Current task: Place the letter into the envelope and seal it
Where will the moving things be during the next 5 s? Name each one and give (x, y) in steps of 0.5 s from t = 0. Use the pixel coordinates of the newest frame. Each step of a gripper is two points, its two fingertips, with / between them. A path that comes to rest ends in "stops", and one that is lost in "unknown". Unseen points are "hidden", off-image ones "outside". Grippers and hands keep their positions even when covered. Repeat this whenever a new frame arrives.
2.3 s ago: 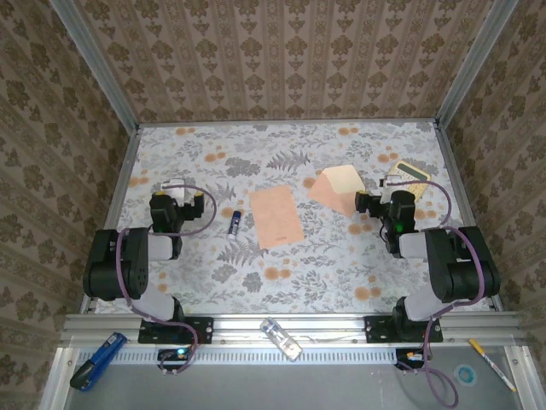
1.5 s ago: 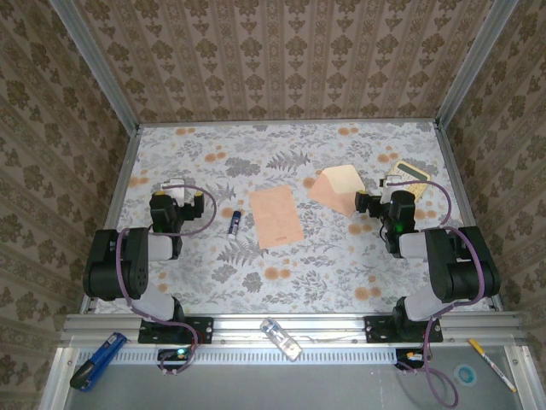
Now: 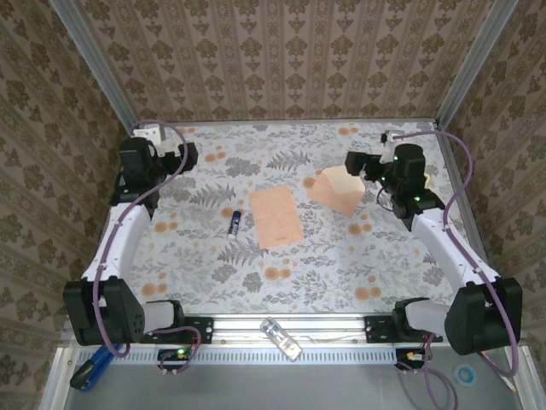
robot's left gripper: (160, 152)/(190, 147) (213, 178)/(238, 177) (232, 184)/(254, 183) (238, 187)/(259, 184) (243, 188)/(264, 185) (243, 189)/(265, 186) (244, 193)/(267, 191) (246, 192)/(269, 190) (251, 195)/(273, 194) (254, 202)/(274, 203) (253, 191)/(269, 187)
robot's right gripper: (352, 153)/(381, 155) (290, 193)/(315, 199) (281, 216)/(304, 227) (275, 220)/(297, 232) (276, 223)/(298, 234) stops

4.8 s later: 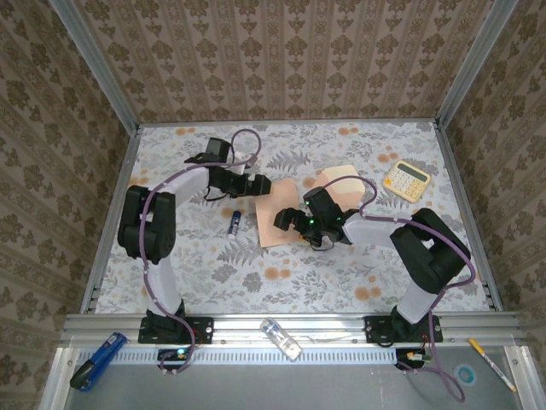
robot's left gripper: (254, 194)/(271, 192) (256, 189)/(270, 184) (259, 186)/(271, 179) (258, 187)/(270, 182) (262, 192)/(274, 188) (259, 196)/(272, 193) (257, 195)/(271, 193) (258, 195)/(271, 193) (257, 200)/(271, 199) (240, 188)/(261, 189) (242, 191)/(264, 193)

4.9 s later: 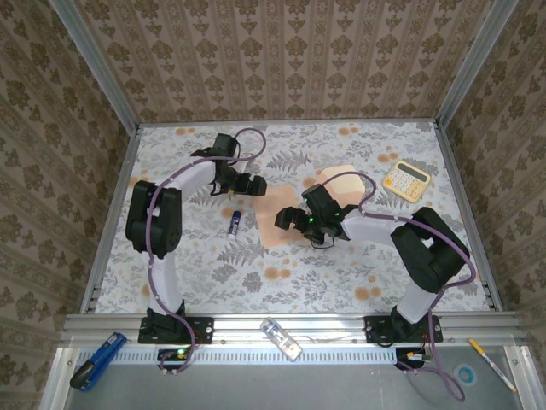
robot's left gripper: (240, 191)/(262, 192) (246, 192)/(268, 193) (247, 193)/(270, 195) (250, 196)/(273, 198) (259, 200)/(280, 199) (260, 195)/(277, 192) (254, 191)/(271, 188) (247, 181)/(267, 178) (247, 174)/(268, 172) (253, 177)/(273, 176) (263, 179)/(283, 180)
robot's right gripper: (279, 223)/(303, 234) (280, 223)/(304, 234) (280, 223)/(304, 234) (280, 223)/(304, 234) (280, 223)/(304, 234) (281, 224)/(304, 234) (281, 224)/(304, 235) (279, 226)/(304, 234) (277, 219)/(302, 225) (279, 209)/(302, 223) (289, 216)/(309, 233)

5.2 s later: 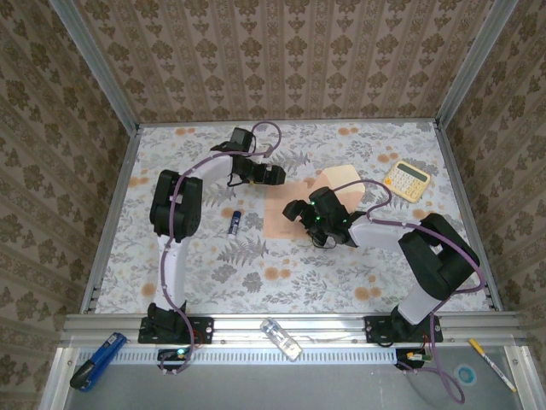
robot's left gripper: (263, 180)/(283, 181) (263, 180)/(283, 182) (265, 181)/(285, 182) (271, 189)/(288, 191) (258, 189)/(278, 192) (257, 184)/(278, 186) (258, 184)/(279, 187) (261, 187)/(282, 191) (268, 194)/(287, 197) (272, 199)/(288, 198) (268, 189)/(282, 185)

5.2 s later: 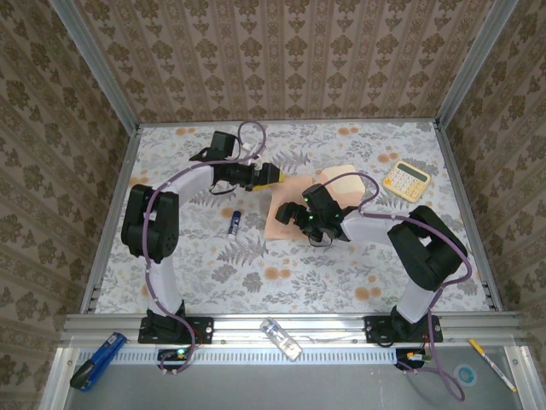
peach letter sheet: (289, 208) (288, 209) (286, 211) (290, 216) (302, 223) (313, 230) (317, 233) stops
robot's left gripper: (270, 185)/(283, 180) (278, 172)/(287, 165) (276, 184)/(285, 176) (272, 191)/(282, 184) (268, 199)/(280, 193) (265, 202)/(278, 196) (271, 208)/(292, 207) (278, 206)/(300, 205) (280, 207)/(302, 205) (280, 210)/(303, 210) (281, 210)/(305, 211)
robot's right gripper: (280, 217)/(302, 230) (280, 217)/(302, 229) (279, 217)/(302, 229) (279, 217)/(301, 228) (278, 217)/(302, 228) (278, 214)/(302, 225) (312, 220)/(336, 235) (330, 235)/(354, 252) (325, 237)/(349, 253) stops

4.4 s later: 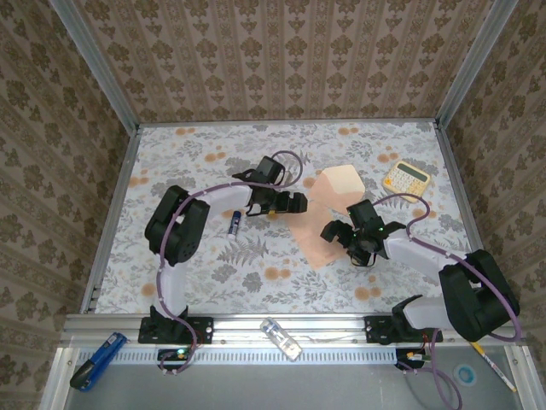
robot's left gripper: (280, 210)/(303, 209) (281, 210)/(304, 211) (290, 215)/(312, 214) (270, 207)/(294, 208) (273, 216)/(298, 218) (278, 216)/(302, 218) (279, 217)/(304, 219) (290, 223)/(314, 225) (290, 212)/(313, 209) (291, 208)/(313, 203) (296, 205)/(317, 198)

